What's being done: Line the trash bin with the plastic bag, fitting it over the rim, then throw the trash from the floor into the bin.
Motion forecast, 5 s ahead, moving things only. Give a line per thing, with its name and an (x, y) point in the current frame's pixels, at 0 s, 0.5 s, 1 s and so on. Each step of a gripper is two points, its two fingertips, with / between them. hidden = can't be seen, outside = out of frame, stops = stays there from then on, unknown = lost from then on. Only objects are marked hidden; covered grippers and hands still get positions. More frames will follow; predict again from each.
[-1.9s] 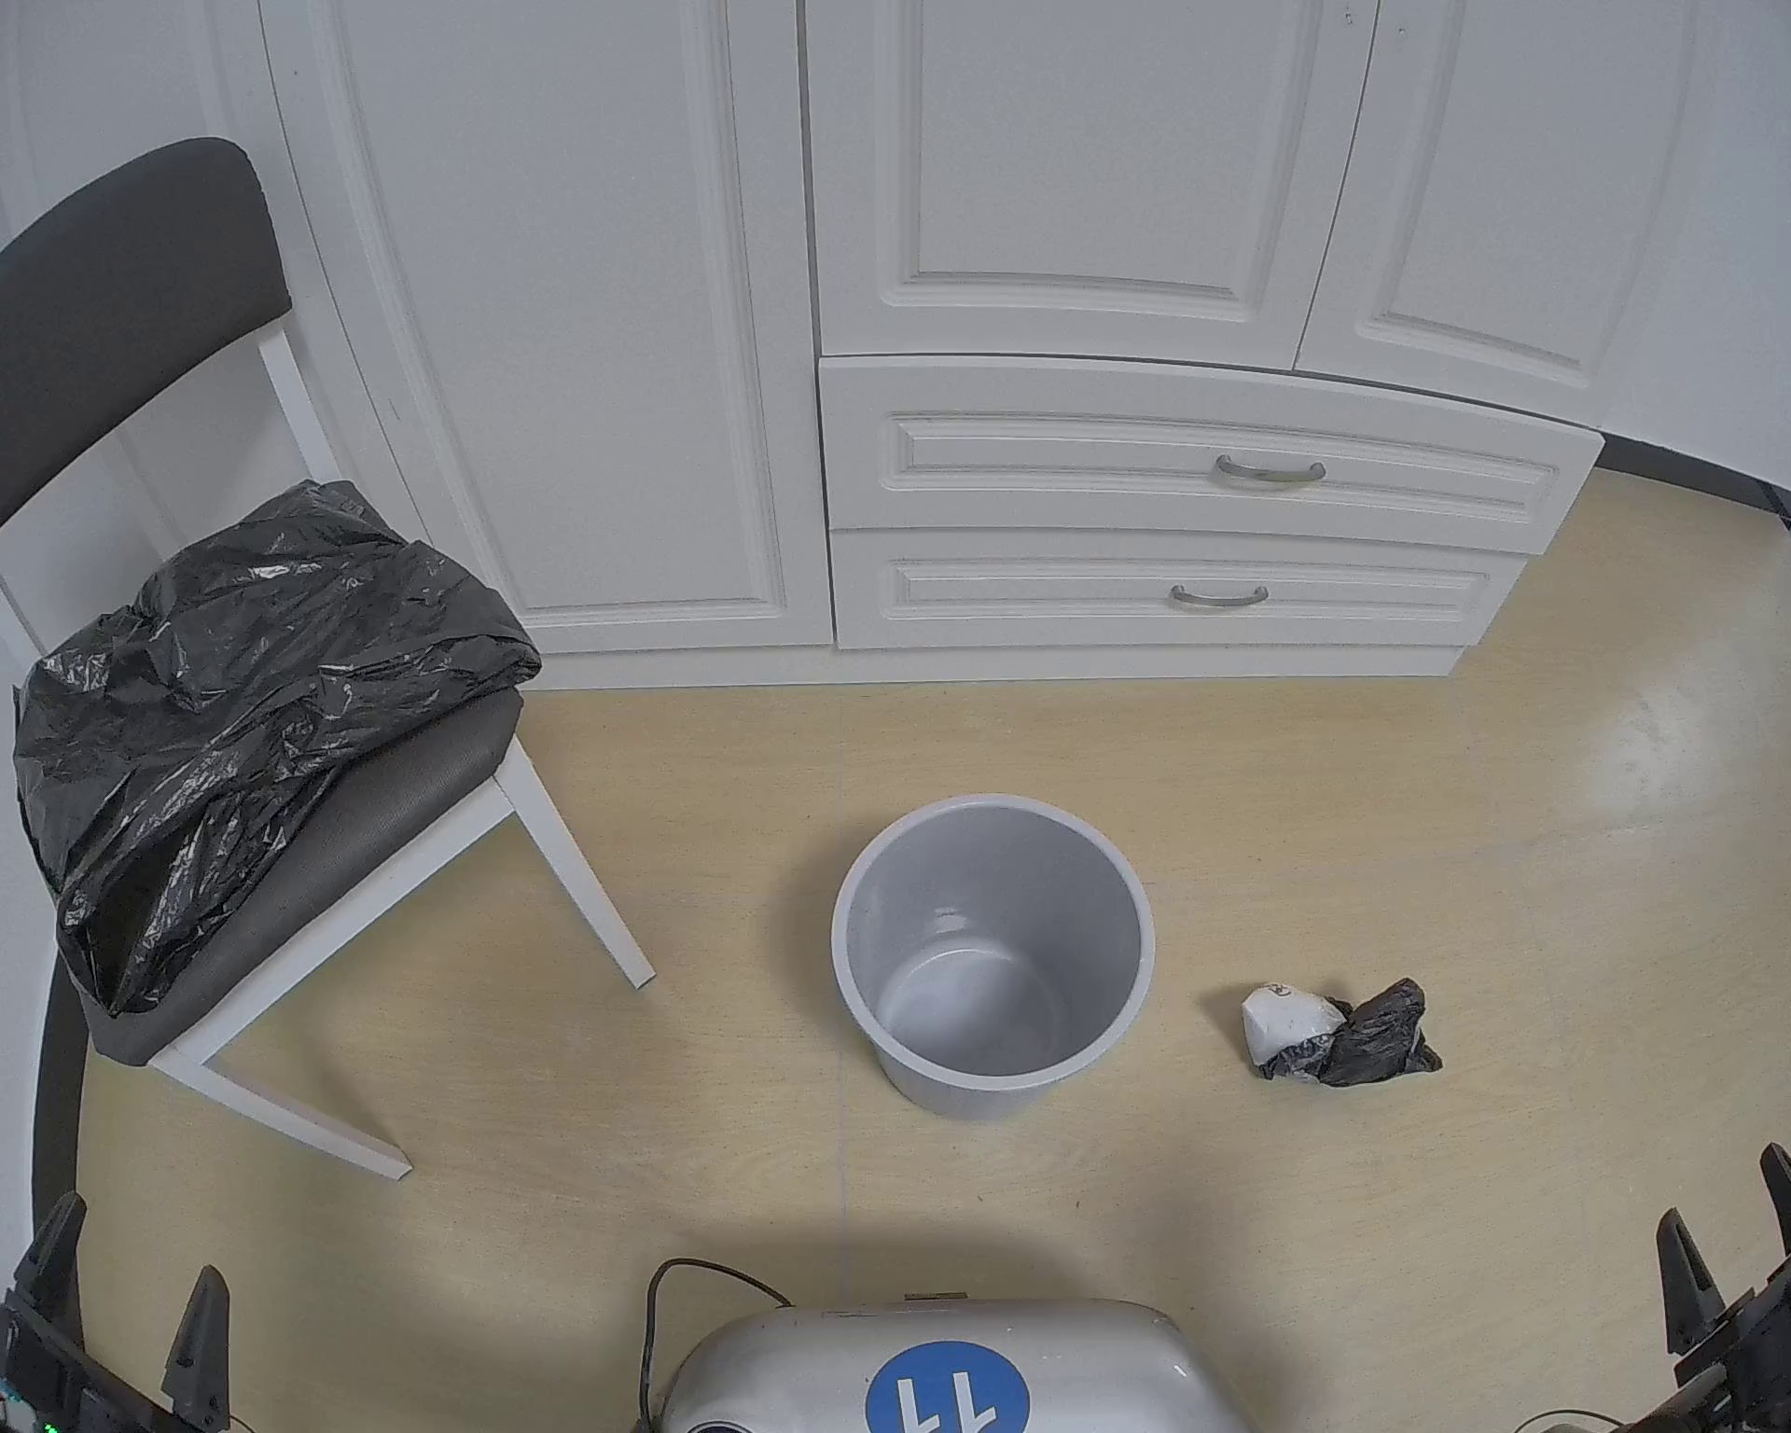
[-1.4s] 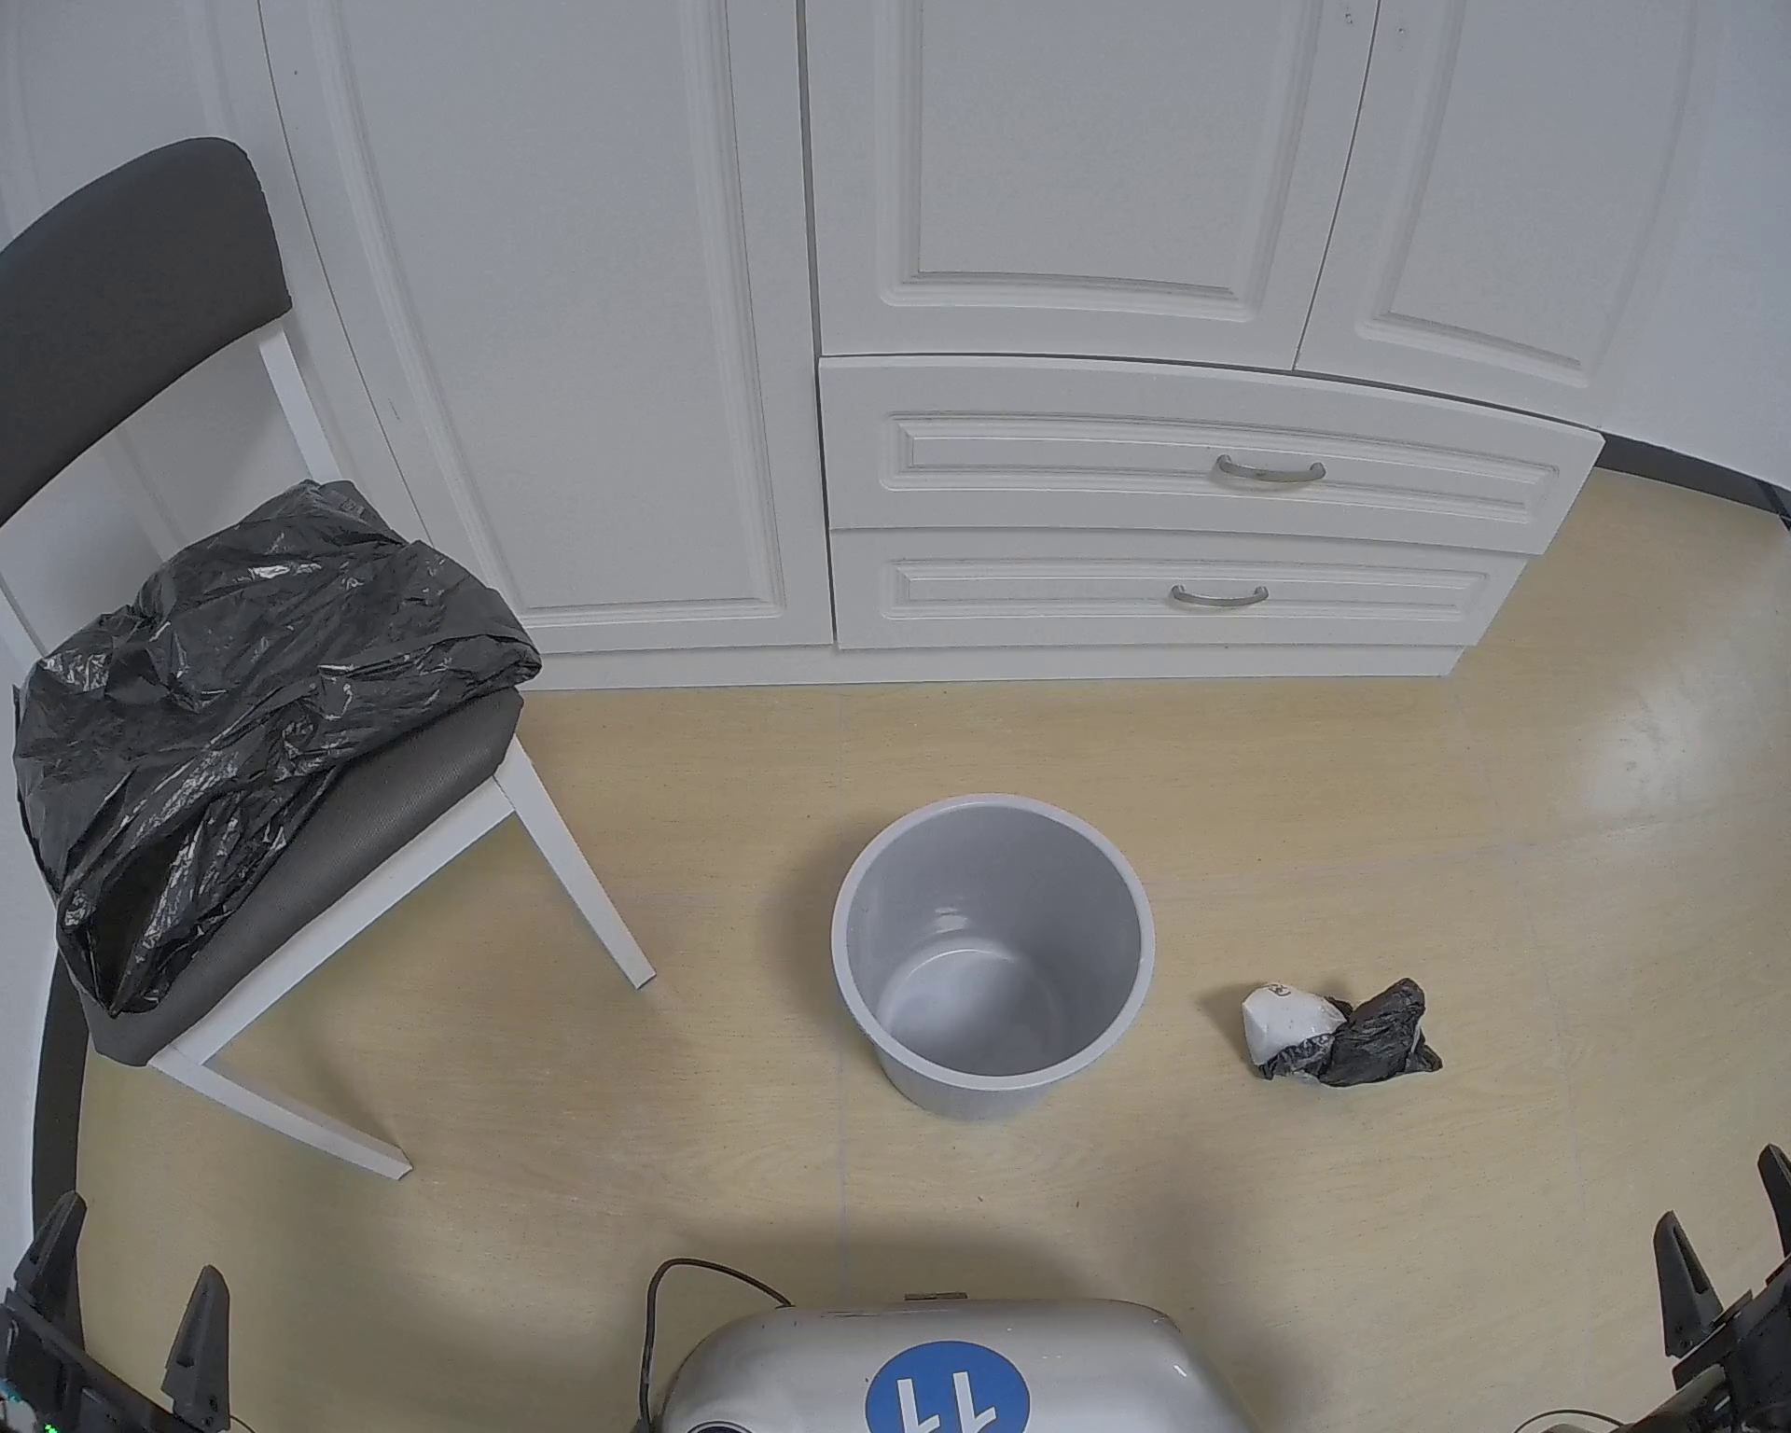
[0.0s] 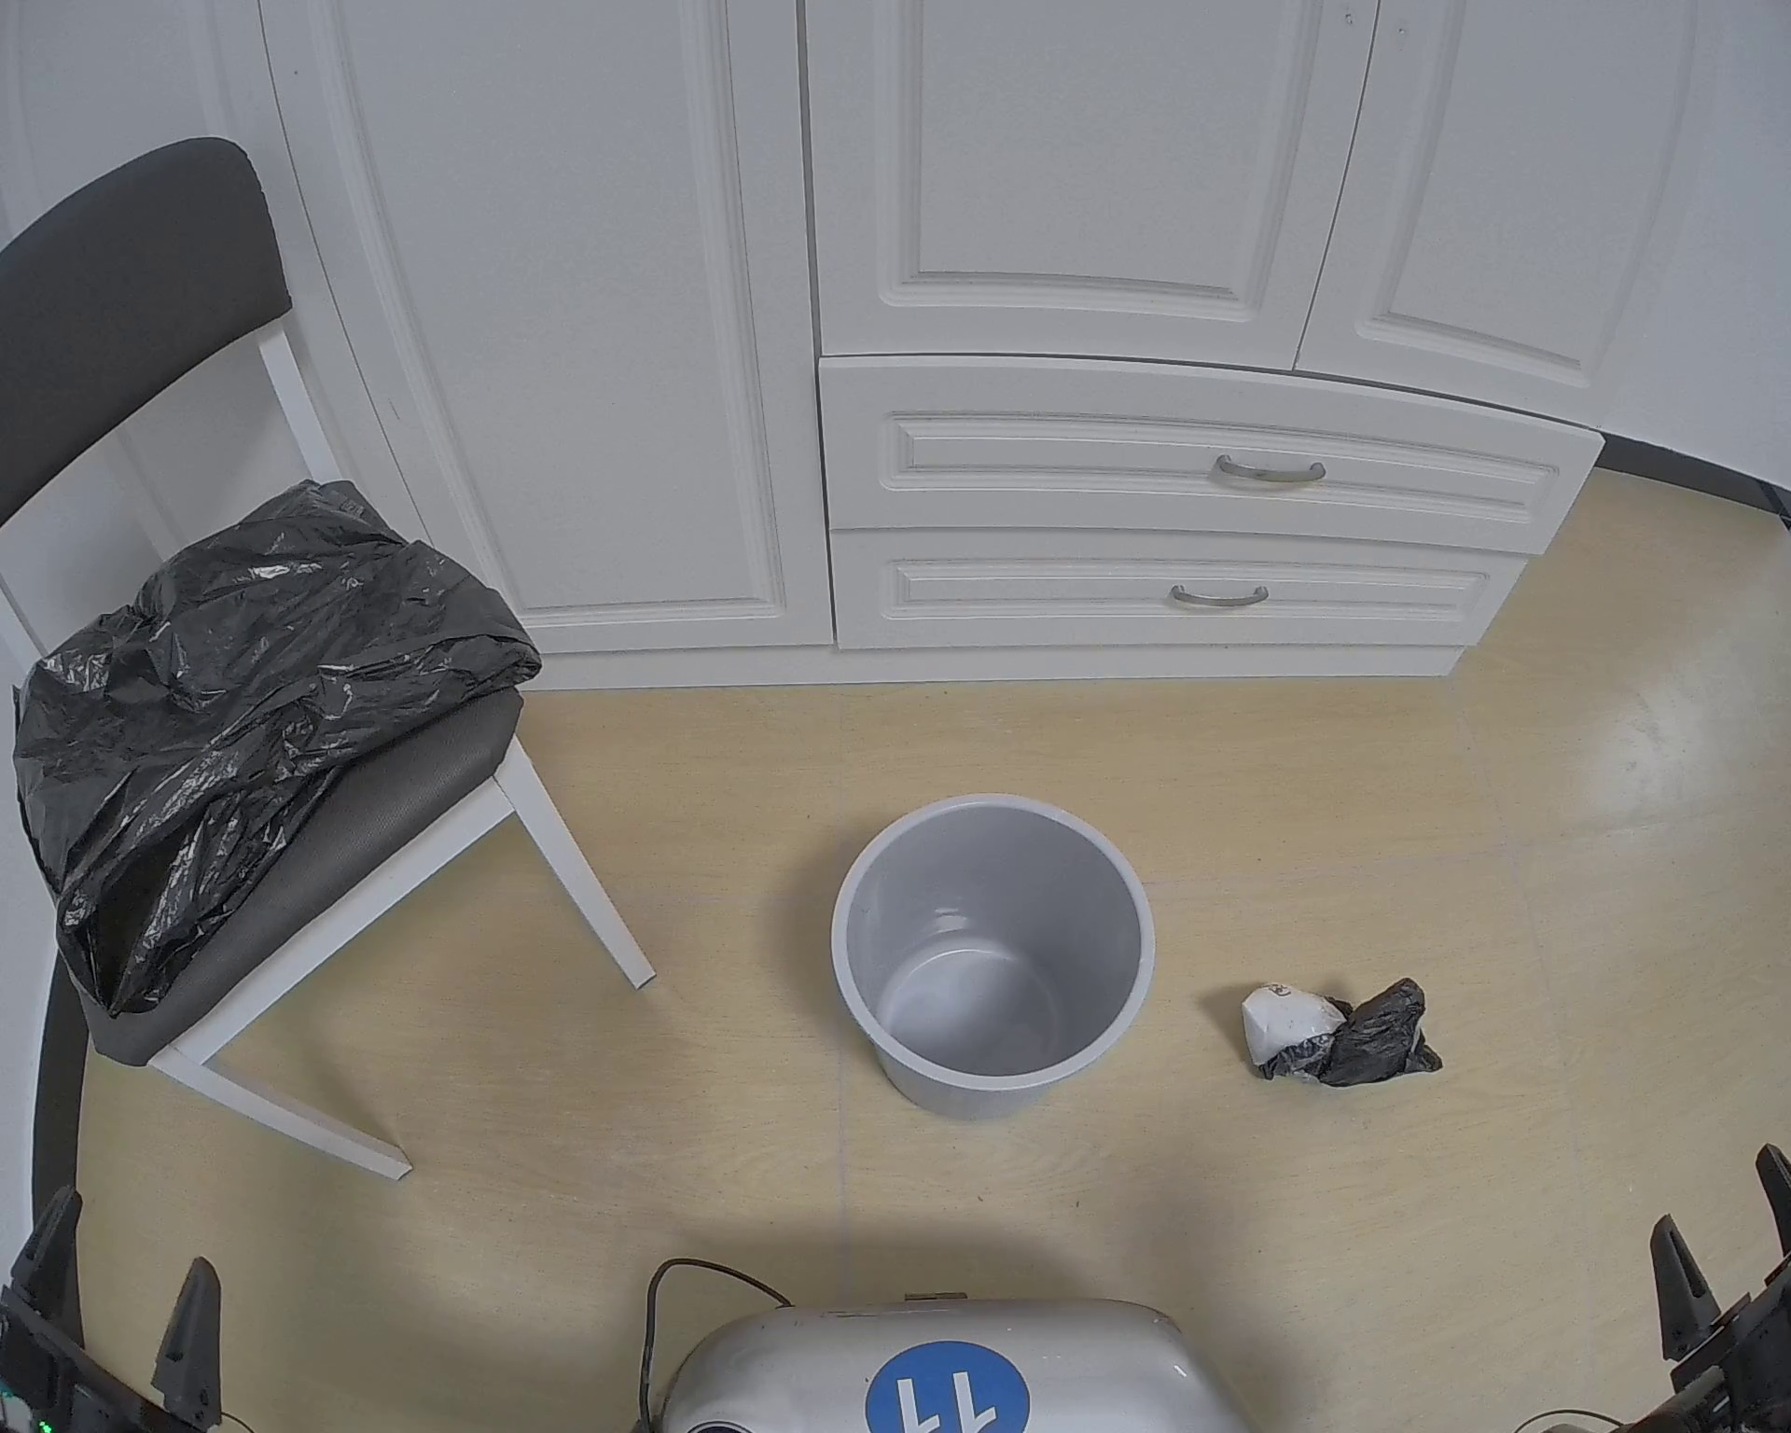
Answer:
black plastic bag: (246, 716) (246, 716) (246, 716) (246, 716) (246, 716) (246, 716) (246, 716) (247, 715) (252, 710) (257, 705) (390, 739)
robot's left gripper: (76, 1194)/(202, 1261) outside/(88, 1193) outside/(105, 977) outside/(102, 955) (1, 947)/(111, 970) (14, 947)/(122, 966) (1, 922)/(107, 928) (11, 918)/(108, 925) (60, 946)/(66, 946) (84, 851)/(91, 852) (191, 761)/(198, 765)
robot's right gripper: (1665, 1222)/(1761, 1155) (1716, 1176)/outside (1743, 1016)/outside (1669, 803)/(1752, 800) (1614, 833)/(1705, 823) (1605, 837)/(1696, 824) (1595, 846)/(1683, 824) (1581, 866)/(1672, 839) (1580, 869)/(1670, 842) (1566, 880)/(1657, 844) (1509, 917)/(1609, 865)

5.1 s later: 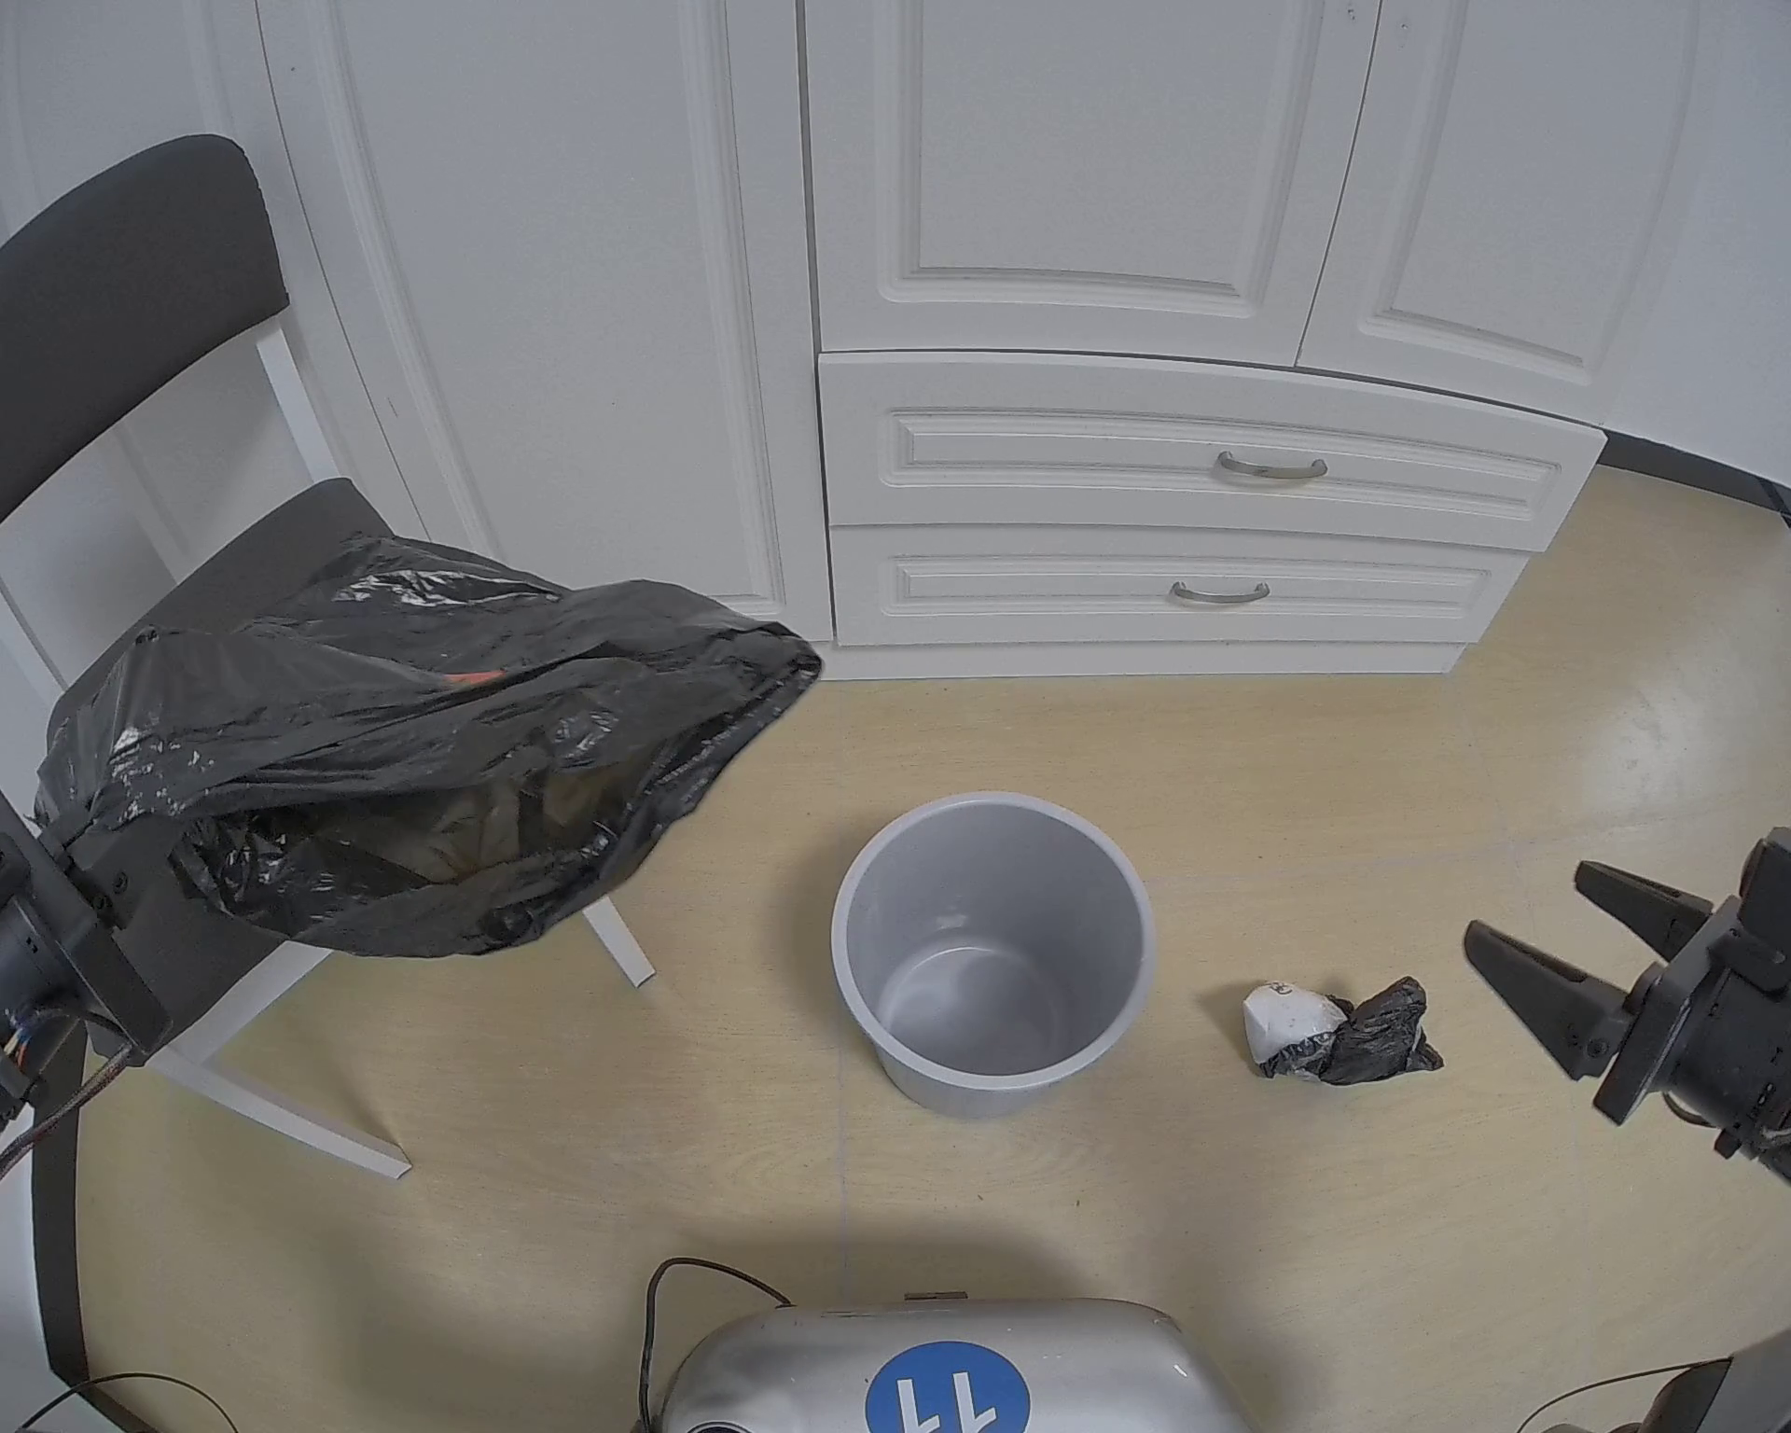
black plastic bag: (420, 747) (568, 775) (641, 854) (613, 887) (604, 907) (603, 904) (602, 901) (612, 908) (714, 973) (882, 1051) (1007, 1076)
robot's left gripper: (201, 742)/(208, 746) (212, 668)/(218, 671) (242, 711)/(245, 717) (228, 735)/(231, 743) (220, 711)/(222, 718) (185, 668)/(185, 672) (183, 673)/(182, 678) (186, 688)/(185, 694) (261, 860)/(262, 868) (419, 961)/(426, 966) (574, 913)/(584, 918)
robot's right gripper: (1475, 934)/(1578, 875) (1184, 972)/(1341, 897) (1060, 994)/(1236, 928) (1102, 929)/(1277, 873) (1103, 1003)/(1276, 928) (1060, 1023)/(1235, 948) (1042, 990)/(1220, 927) (1132, 954)/(1141, 951) (1210, 923)/(1219, 919) (1425, 990)/(1432, 984) (1497, 1019)/(1501, 1010)

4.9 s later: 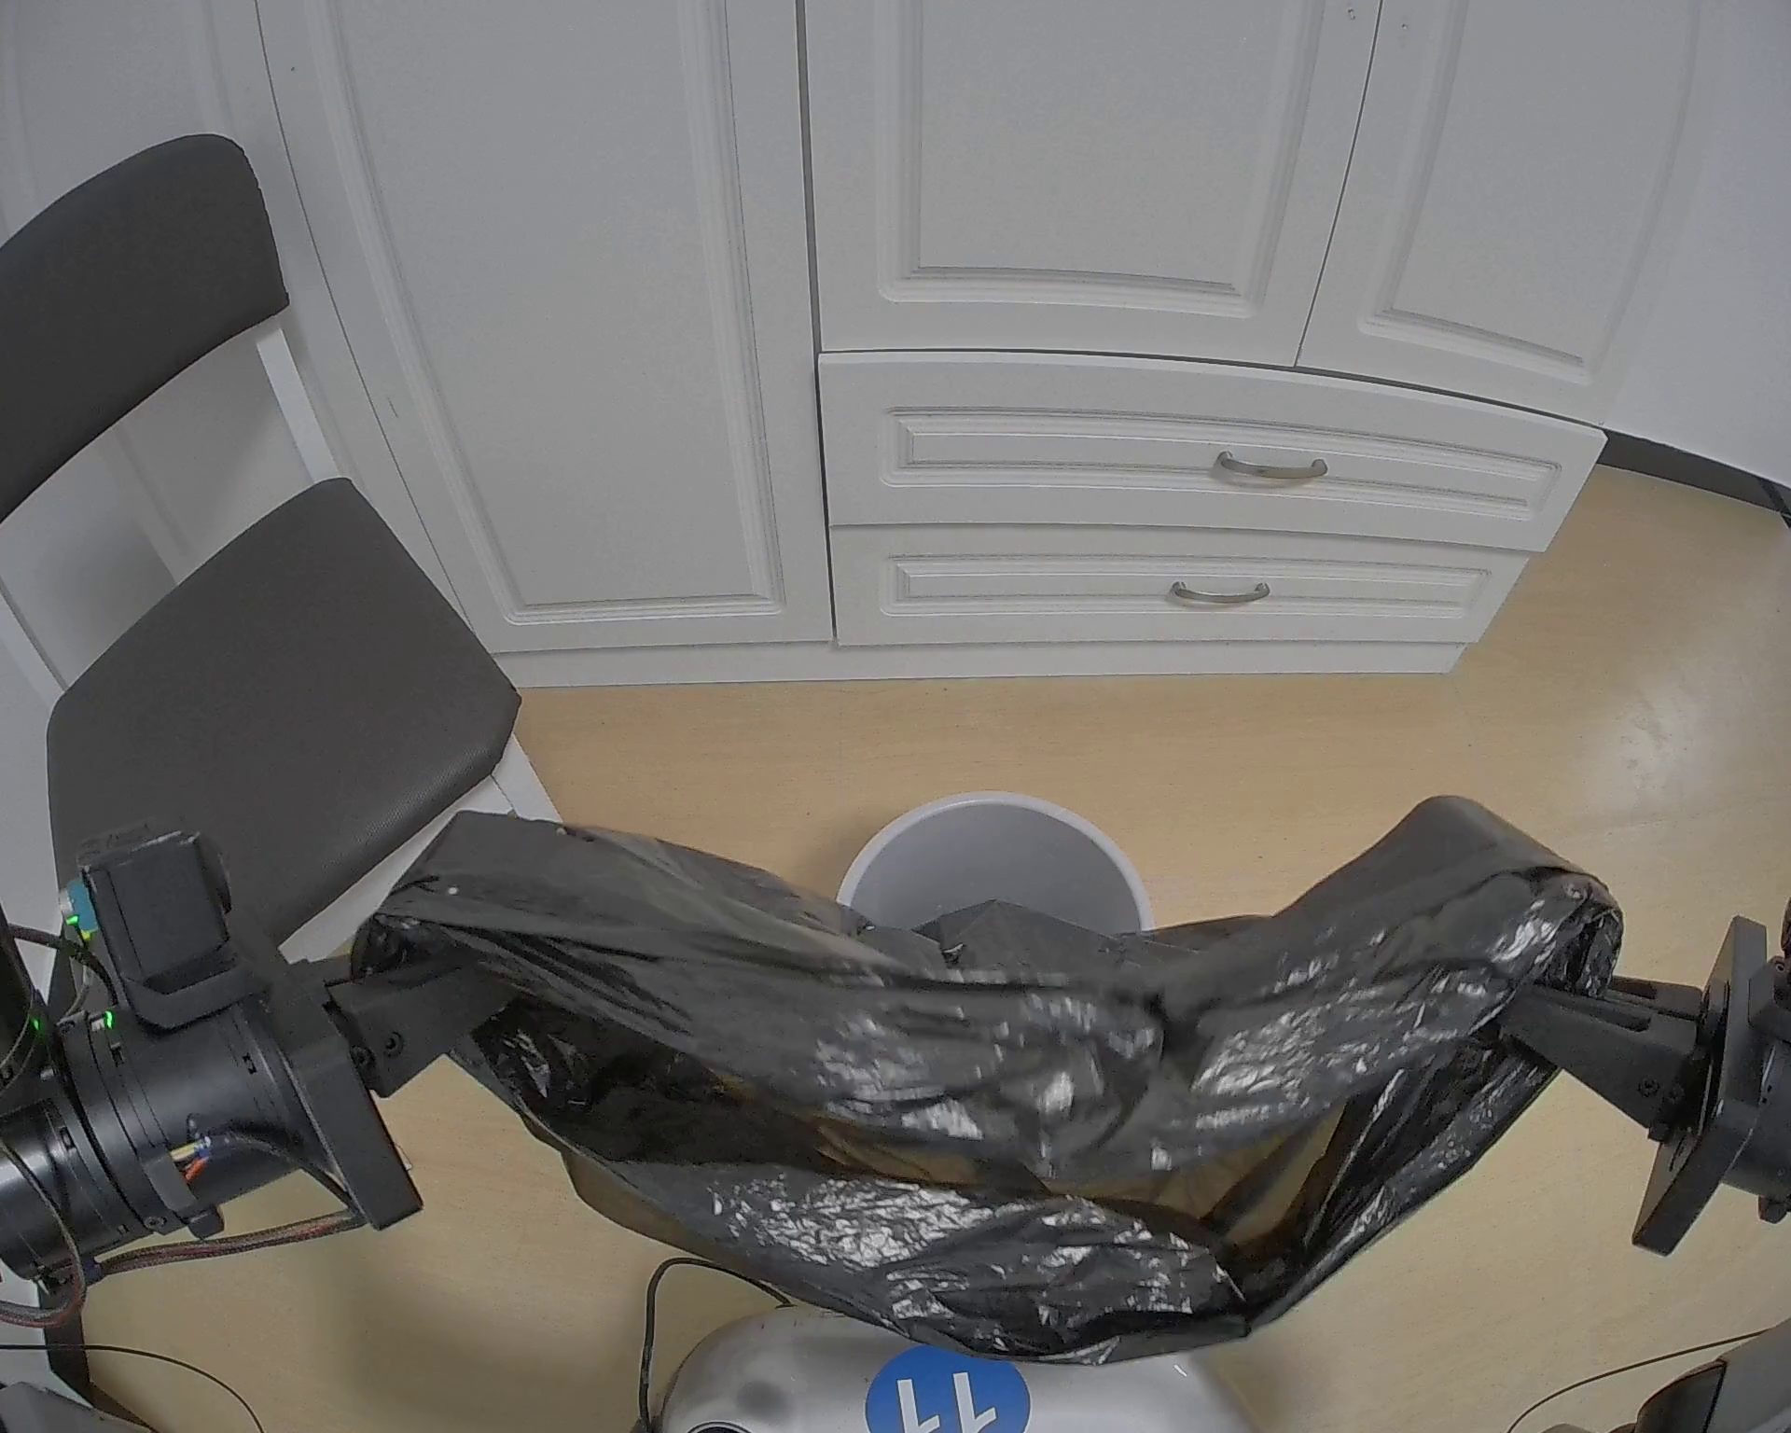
black plastic bag: (996, 1080) (1049, 1058) (1032, 1007) (1014, 955) (996, 904) (999, 921) (980, 930) (962, 935) (954, 940) (948, 943) (938, 917)
robot's left gripper: (533, 933)/(542, 938) (794, 792)/(805, 797) (945, 778)/(957, 782) (955, 794)/(965, 796) (940, 863)/(948, 865) (929, 894)/(937, 896) (848, 937)/(986, 993) (876, 998)/(1003, 1074) (867, 1034)/(981, 1127) (865, 1053)/(973, 1146) (892, 1028)/(1006, 1105)
robot's right gripper: (1505, 996)/(1509, 988) (1412, 979)/(1417, 970) (1133, 802)/(1141, 799) (1043, 848)/(1051, 847) (1049, 899)/(1057, 898) (1041, 947)/(1049, 945) (1018, 963)/(1026, 961) (998, 964)/(1005, 963) (990, 965)/(998, 964) (967, 989)/(975, 988) (907, 1010)/(915, 1009)

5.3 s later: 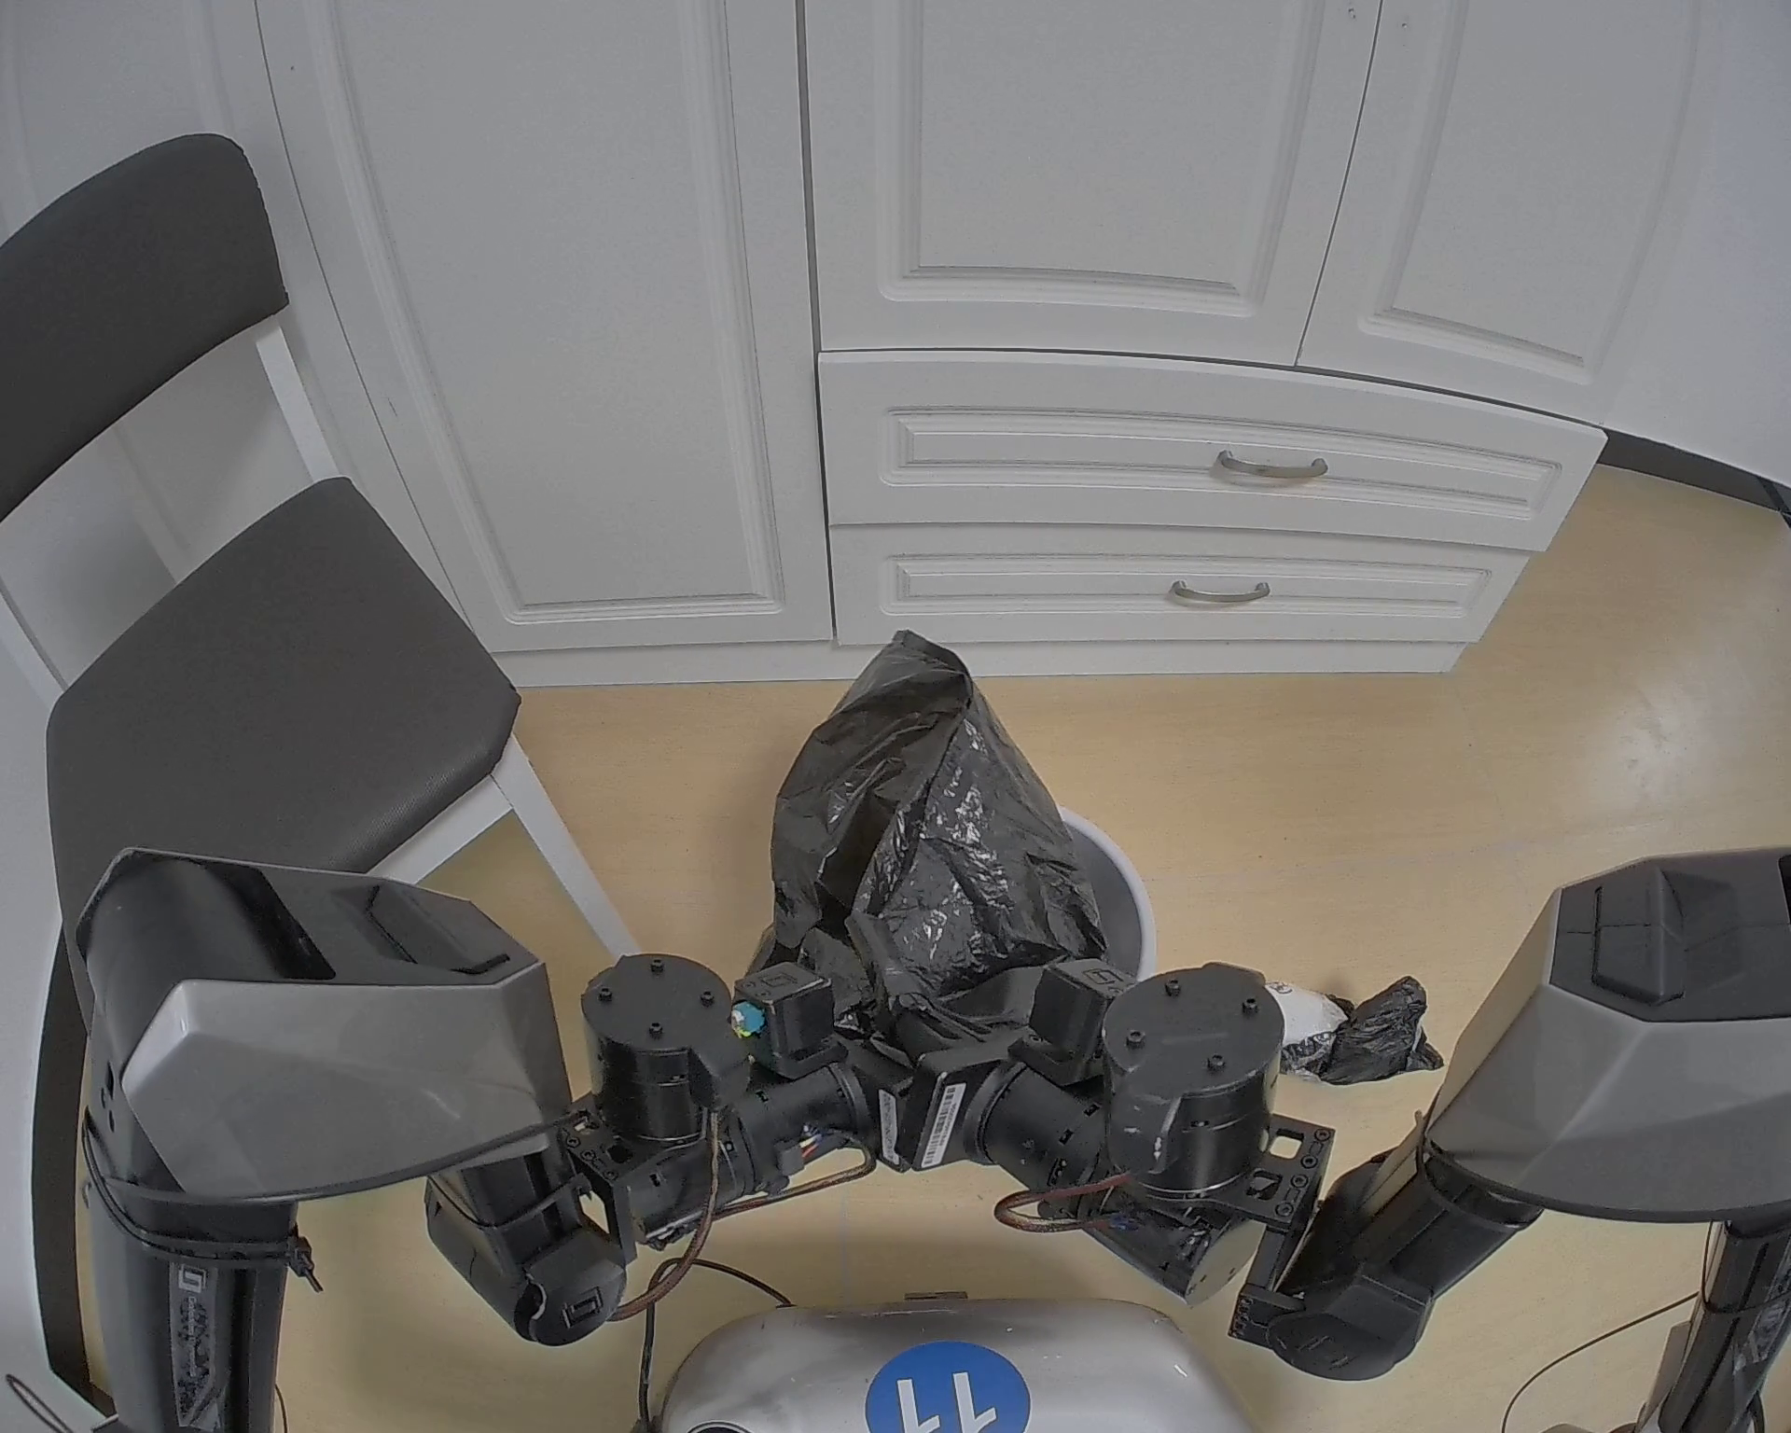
black plastic bag: (929, 887) (925, 891) (932, 891) (946, 888) (960, 886) (966, 879) (966, 869) (966, 859) stops
robot's left gripper: (894, 990)/(1021, 1046) (917, 999)/(1048, 1051) (924, 999)/(1056, 1050) (888, 961)/(1020, 1006) (889, 913)/(1025, 955) (929, 907)/(1076, 944) (959, 913)/(1109, 954) (952, 878)/(1107, 903) (1003, 892)/(1053, 900) (1025, 902)/(1034, 904) (1022, 907)/(1031, 909)
robot's right gripper: (895, 1010)/(903, 1009) (920, 911)/(928, 911) (936, 896)/(944, 896) (1030, 842)/(1039, 845) (1043, 814)/(1051, 817) (1013, 822)/(1021, 826) (989, 851)/(997, 855) (947, 876)/(956, 881) (950, 874)/(958, 879) (997, 875)/(1014, 883) (993, 758)/(1167, 830)

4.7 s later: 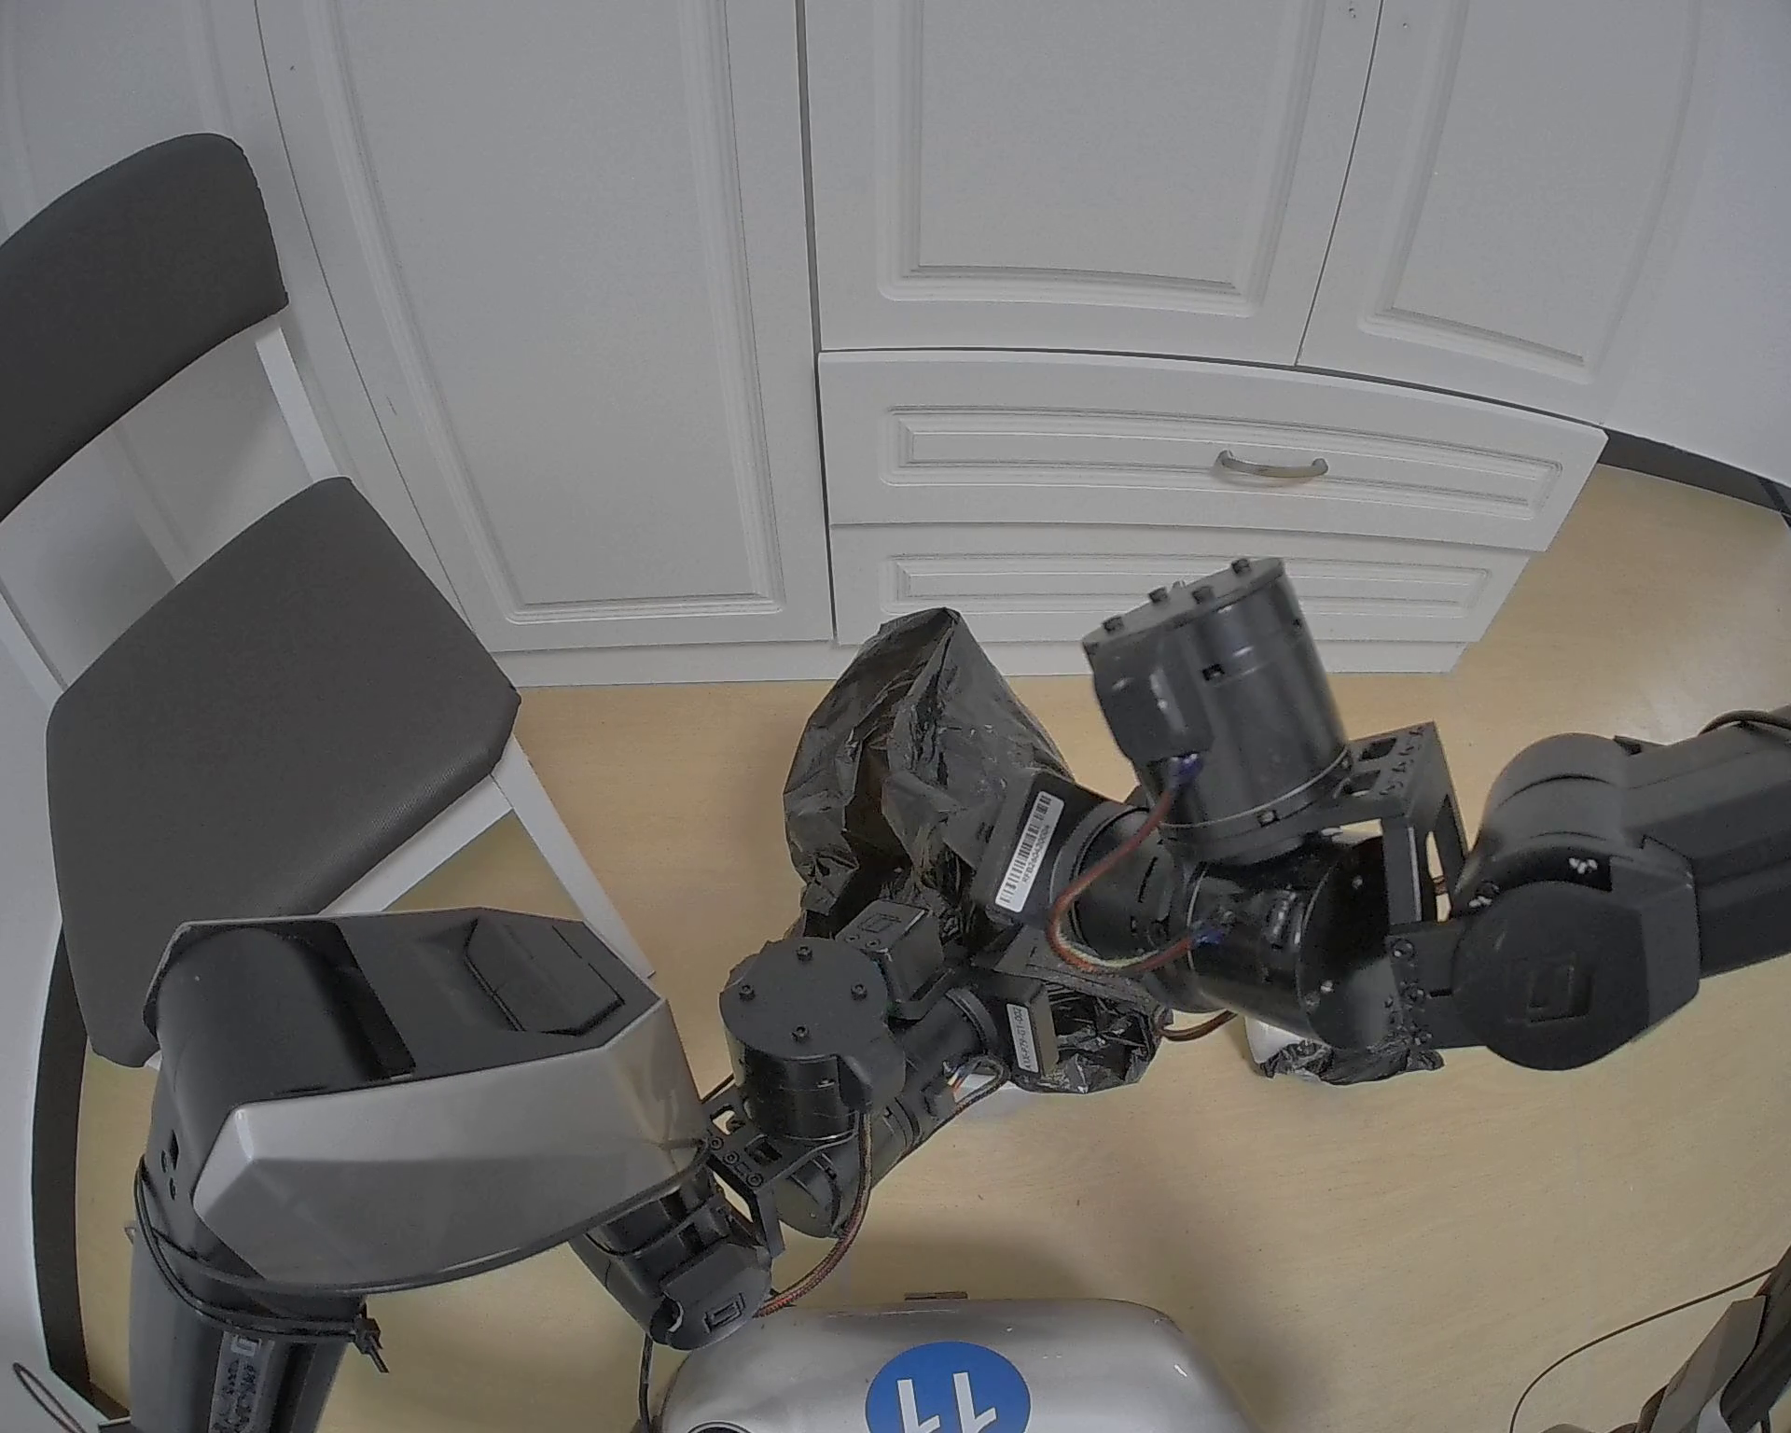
black plastic bag: (960, 859) (968, 851) (1044, 857) (1007, 884) (1086, 820) (1114, 792) (1111, 904) (1069, 943) (1016, 977) (978, 989) (940, 1002)
robot's left gripper: (1024, 907)/(1033, 909) (1018, 893)/(1027, 895) (1067, 891)/(1077, 895) (1024, 913)/(1032, 920) (1078, 862)/(1082, 871) (1117, 832)/(1121, 842) (1105, 954)/(1107, 961) (1045, 996)/(1048, 1002) (976, 1024)/(980, 1030) (919, 1018)/(922, 1023) (905, 997)/(908, 1001)
robot's right gripper: (960, 830)/(1088, 881) (1065, 701)/(1233, 778) (1232, 701)/(1379, 742) (1314, 789)/(1444, 769) (1316, 737)/(1440, 725) (1310, 690)/(1429, 703) (1306, 620)/(1415, 662) (1283, 639)/(1386, 681) (1106, 715)/(1210, 753) (991, 831)/(1098, 860) (949, 889)/(1059, 922)

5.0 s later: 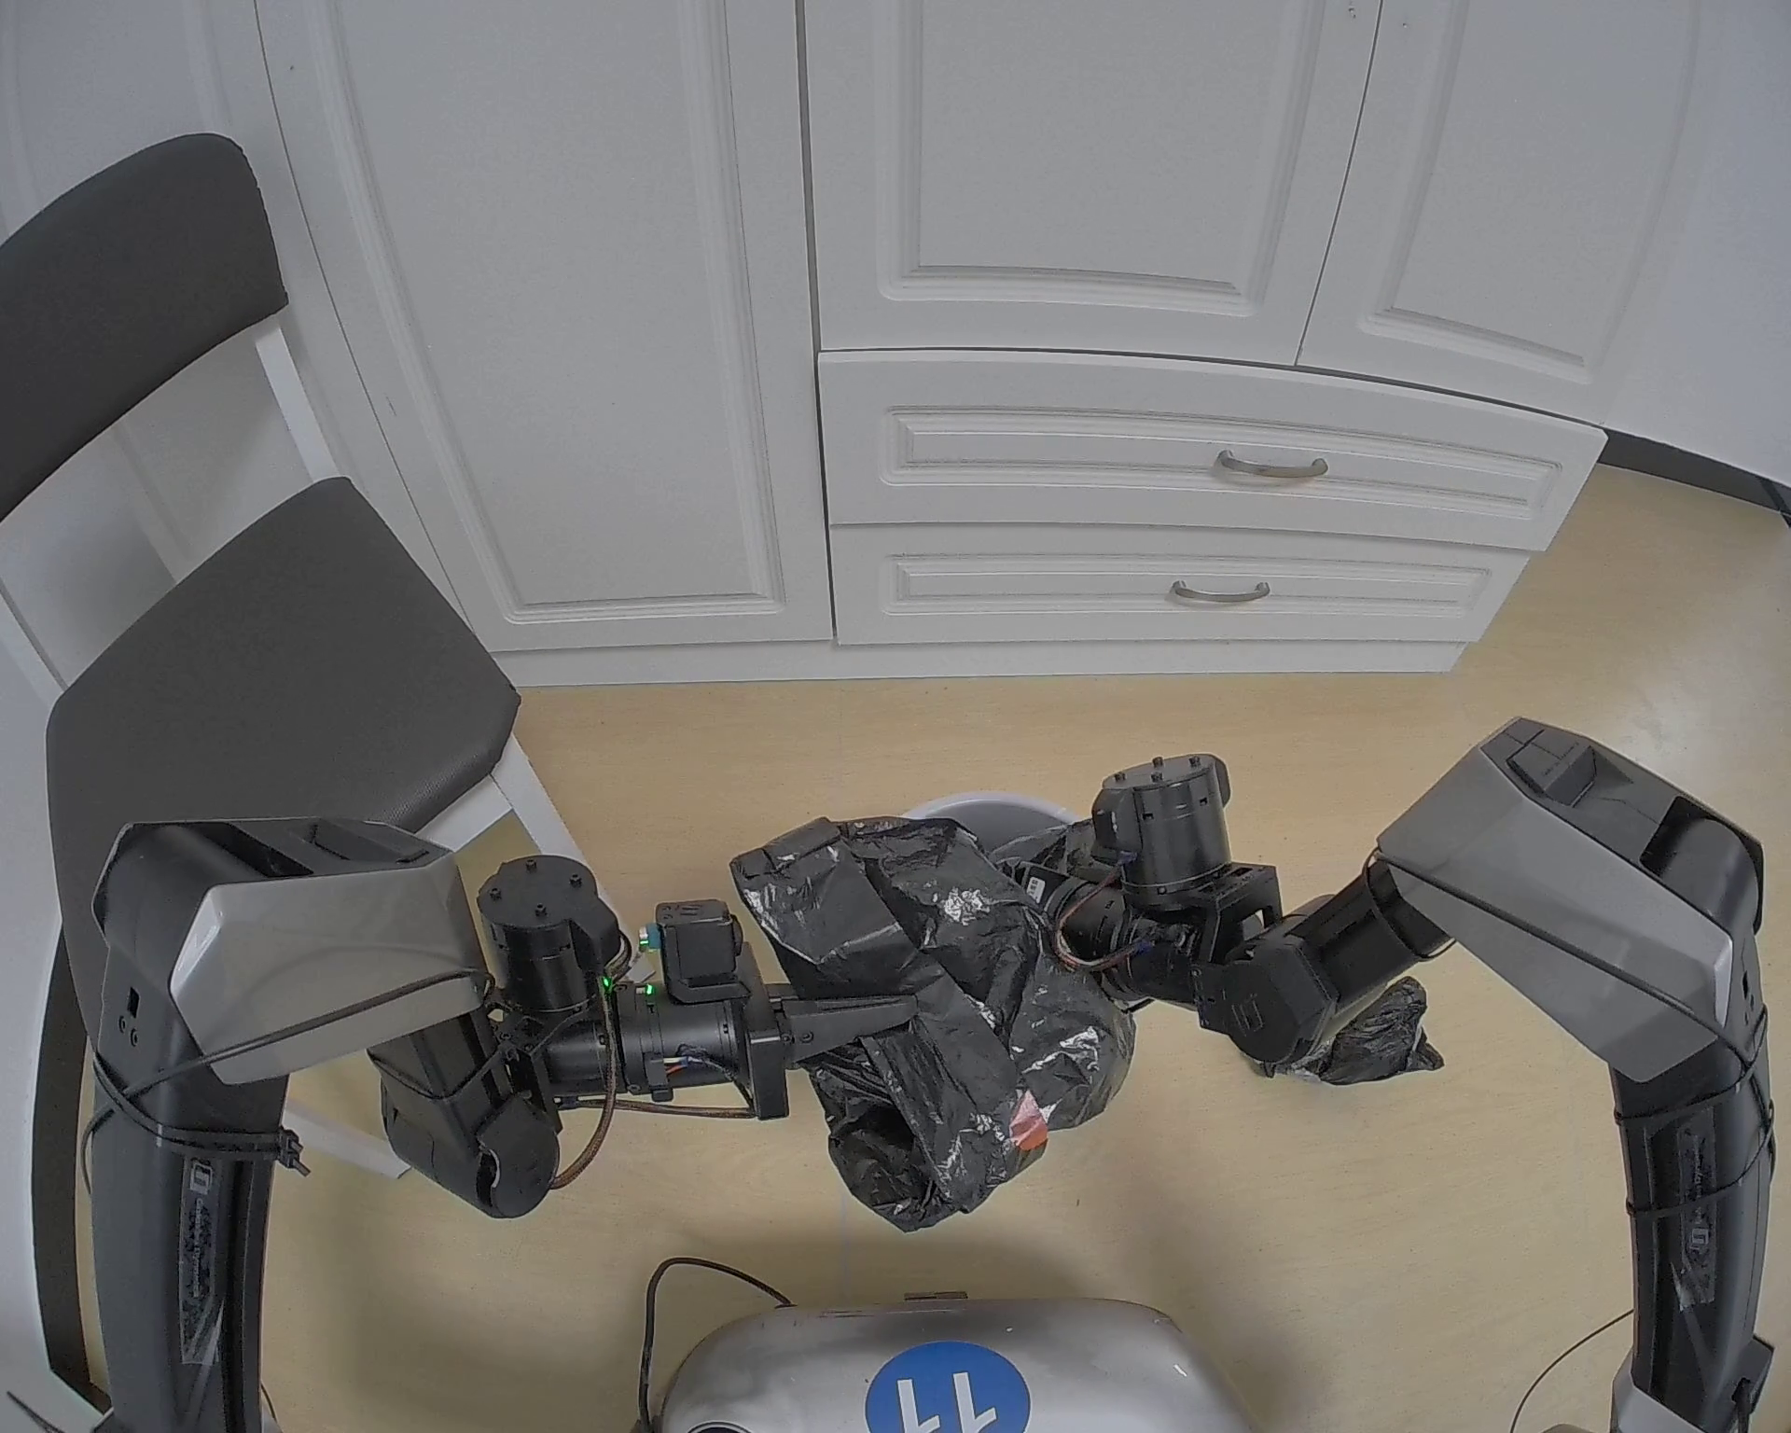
black plastic bag: (940, 1002) (951, 960) (971, 938) (968, 939) (967, 946) (966, 958) (962, 967) (957, 977) (952, 982) stops
robot's left gripper: (905, 997)/(908, 1001) (917, 913)/(921, 916) (953, 892)/(958, 895) (949, 907)/(954, 910) (943, 933)/(947, 936) (942, 945)/(946, 948) (934, 966)/(939, 969) (926, 981)/(930, 984) (919, 975)/(924, 978) (913, 976)/(918, 980) (911, 989)/(915, 993)
robot's right gripper: (949, 889)/(1059, 922) (948, 909)/(1057, 947) (956, 890)/(1061, 939) (979, 802)/(1090, 864) (1049, 702)/(1151, 776) (1066, 712)/(1145, 797) (1008, 731)/(1087, 816) (954, 844)/(1059, 911) (950, 838)/(1057, 905) (1023, 785)/(1057, 806) (1052, 775)/(1057, 778)

